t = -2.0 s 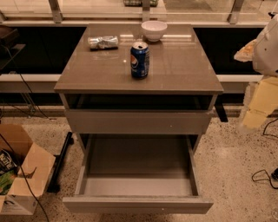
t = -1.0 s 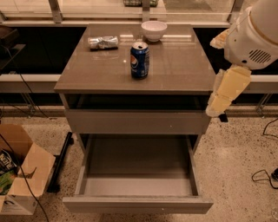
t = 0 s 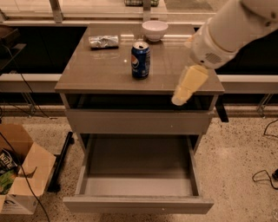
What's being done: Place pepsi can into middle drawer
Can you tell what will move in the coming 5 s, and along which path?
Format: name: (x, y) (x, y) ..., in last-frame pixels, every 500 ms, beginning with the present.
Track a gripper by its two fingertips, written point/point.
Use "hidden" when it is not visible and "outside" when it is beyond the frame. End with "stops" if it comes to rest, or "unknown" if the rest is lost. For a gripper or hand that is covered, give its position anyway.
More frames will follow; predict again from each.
robot gripper with yellow fingers: (177, 102)/(185, 44) (161, 92)/(171, 39) (152, 85)/(161, 38) (147, 82)/(154, 40) (141, 81)/(146, 40) (135, 76)/(140, 39) (129, 71)/(133, 38) (129, 65)/(132, 46) (131, 64)/(132, 49) stops

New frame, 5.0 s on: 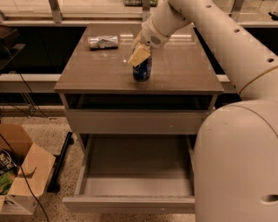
blue pepsi can: (142, 63) (142, 62) (138, 68) (135, 74) (138, 74) (136, 75) (136, 78) (136, 77) (136, 78) (142, 77) (146, 82)
robot gripper with yellow fingers: (131, 64)/(132, 49) (131, 67)/(134, 44) (134, 77)/(140, 42) (136, 84)/(142, 46) (132, 87)/(139, 49) (127, 89)/(131, 59) (125, 87)/(128, 68) (125, 86)/(128, 69) (126, 87)/(128, 69) (130, 87)/(133, 68) (133, 92)/(136, 71)

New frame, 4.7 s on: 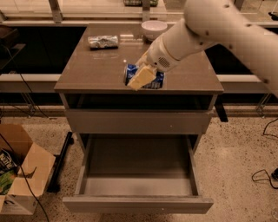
blue pepsi can: (145, 77) (147, 84) (149, 91) (155, 107) (161, 116) (163, 124) (159, 142) (153, 159) (148, 170) (144, 177) (142, 180)
robot gripper with yellow fingers: (132, 87)/(135, 67) (134, 94)/(137, 73) (136, 102)/(139, 80) (142, 116)/(147, 96) (148, 123)/(153, 105) (150, 130)/(156, 113) (146, 147)/(152, 131) (141, 163)/(147, 148) (136, 173)/(143, 159) (133, 180)/(140, 167) (132, 183)/(139, 172)

